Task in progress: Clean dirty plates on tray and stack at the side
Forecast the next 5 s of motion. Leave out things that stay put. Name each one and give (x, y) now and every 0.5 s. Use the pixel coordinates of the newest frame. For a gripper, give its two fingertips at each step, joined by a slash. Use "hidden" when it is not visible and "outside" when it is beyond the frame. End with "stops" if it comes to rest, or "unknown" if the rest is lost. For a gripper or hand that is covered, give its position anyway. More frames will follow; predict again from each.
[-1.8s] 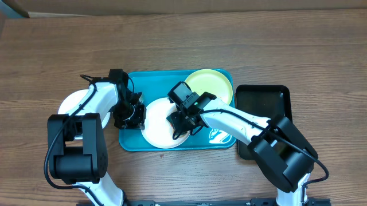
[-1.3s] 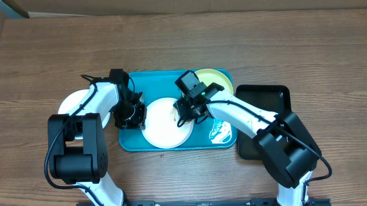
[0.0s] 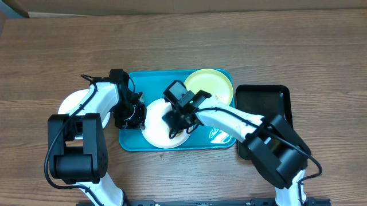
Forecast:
white plate: (167, 123) (167, 123) (167, 123) (167, 123) (167, 123) (167, 123) (167, 123) (165, 123) (155, 110) (139, 90) (134, 82)
green and yellow sponge: (174, 125) (177, 115) (175, 117) (174, 125) (182, 116) (166, 121) (168, 124) (187, 111) (217, 105) (250, 110) (257, 116)
robot's left gripper: (144, 129)/(144, 129) (144, 129)/(144, 129) (144, 129)/(144, 129) (144, 129)/(144, 129) (144, 128)/(144, 128) (144, 128)/(144, 128) (144, 128)/(144, 128) (144, 128)/(144, 128) (125, 113)/(125, 113) (105, 94)/(105, 94) (109, 79)/(109, 79)
robot's right gripper: (178, 126)/(179, 125) (185, 121)/(185, 121) (173, 123)/(173, 122) (180, 123)/(181, 122) (188, 117)/(188, 117) (169, 120)/(170, 120) (171, 129)/(172, 128) (191, 113)/(191, 113) (242, 98)/(242, 98) (260, 110)/(260, 111) (266, 116)/(267, 116)

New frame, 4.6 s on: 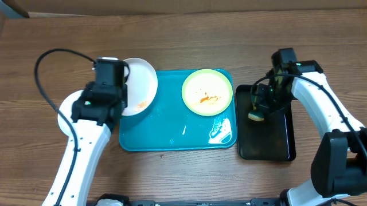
white plate: (136, 86) (134, 81) (133, 77) (133, 77) (132, 79) (122, 93) (86, 100) (70, 103) (77, 108) (83, 112) (84, 113)
green and yellow sponge: (257, 110) (258, 117) (258, 122) (259, 117) (257, 123) (261, 115) (265, 109) stops
robot's left gripper: (105, 90)/(105, 90) (110, 79)/(110, 79) (110, 79)/(111, 79) (111, 79)/(111, 79) (111, 80)/(111, 80) (98, 97)/(98, 97) (55, 115)/(55, 115) (56, 123)/(56, 123) (65, 124)/(78, 112) (132, 84)/(155, 82) (169, 71)/(193, 78)
robot's right gripper: (262, 112)/(262, 112) (266, 117)/(267, 117) (263, 122)/(263, 122) (265, 116)/(265, 116) (261, 126)/(261, 126) (265, 115)/(265, 115) (270, 110)/(270, 110) (270, 114)/(270, 114) stops

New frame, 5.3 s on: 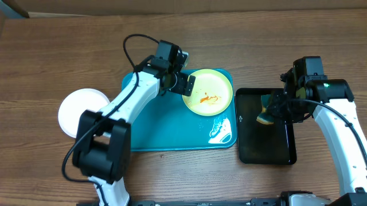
yellow plate: (207, 92) (207, 92) (207, 92) (207, 92) (206, 95) (200, 109) (199, 118) (200, 121) stops
green and yellow sponge: (265, 112) (265, 112) (265, 112) (265, 112) (265, 112) (265, 113) (241, 111) (204, 116) (193, 122) (205, 123) (208, 124)
robot's left gripper: (170, 81)/(192, 87) (174, 90)/(187, 93) (179, 91)/(189, 94) (179, 90)/(188, 93) (179, 93)/(187, 95) (181, 100)/(181, 100) (174, 120)/(174, 120) (176, 121)/(176, 121) stops
robot's right gripper: (270, 114)/(270, 114) (270, 114)/(270, 114) (270, 115)/(270, 115) (270, 115)/(270, 115) (270, 115)/(270, 115) (270, 116)/(270, 116) (251, 112)/(251, 112) (202, 121)/(202, 121) (197, 124)/(197, 124) (208, 129)/(208, 129) (218, 117)/(218, 117)

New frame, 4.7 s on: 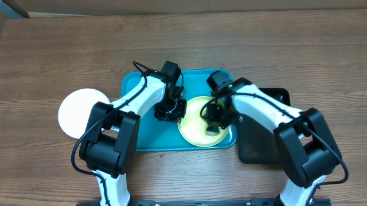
yellow plate: (204, 121) (201, 121) (200, 121) (201, 121) (201, 121) (201, 121) (201, 121) (201, 121) (201, 121) (202, 121) (194, 117)
green and yellow sponge: (213, 124) (206, 125) (206, 121) (215, 111) (213, 110) (211, 110) (212, 111) (213, 118) (200, 120) (203, 123) (228, 112)
robot's right gripper: (219, 126)/(219, 126) (212, 113)/(213, 113) (213, 128)/(213, 128) (218, 113)/(218, 113) (208, 125)/(208, 125) (210, 115)/(210, 115) (216, 113)/(217, 113) (218, 127)/(218, 127) (198, 127)/(199, 127) (205, 128)/(205, 128) (231, 115)/(231, 115)

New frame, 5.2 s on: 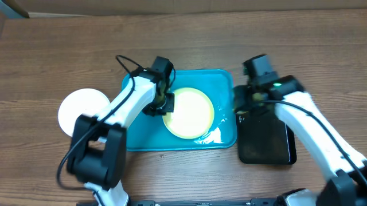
yellow plate: (188, 113) (166, 92) (163, 79) (165, 77) (156, 79) (121, 93) (81, 102) (85, 113) stops
green and yellow sponge: (240, 104) (269, 113) (267, 122) (266, 122) (266, 122) (266, 122) (266, 123) (265, 122) (258, 116) (256, 119) (257, 116)
robot's left gripper: (163, 113)/(163, 113) (140, 91)/(140, 91) (145, 79)/(145, 79) (147, 76)/(147, 76) (143, 77)/(143, 77) (94, 94)/(94, 94) (56, 117)/(57, 117) (56, 129)/(74, 109) (99, 112)/(119, 98) (123, 109)/(146, 101) (124, 110)/(146, 102)
robot's right gripper: (246, 104)/(246, 104) (274, 115)/(276, 115) (272, 125)/(274, 125) (271, 124)/(273, 124) (271, 124)/(273, 124) (271, 124)/(273, 125) (271, 125)/(273, 126) (271, 126)/(273, 126) (261, 119)/(263, 119) (259, 125)/(260, 125) (262, 116)/(262, 117)

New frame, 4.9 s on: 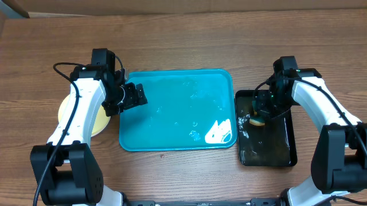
green and yellow sponge: (257, 114) (256, 118) (261, 106) (266, 103) (256, 134) (252, 147) stops
robot's left gripper: (124, 110)/(146, 102) (124, 110)/(146, 102) (123, 110)/(146, 103) (115, 106)/(145, 103) (103, 134)/(137, 134) (101, 137)/(135, 137) stops
robot's right gripper: (262, 117)/(262, 117) (260, 125)/(260, 125) (265, 110)/(265, 110) (274, 104)/(275, 105) (273, 124)/(301, 128) (271, 134)/(302, 139) (271, 131)/(302, 135) (272, 129)/(303, 133) (286, 113)/(323, 112) (285, 111)/(324, 107) (268, 116)/(300, 112)

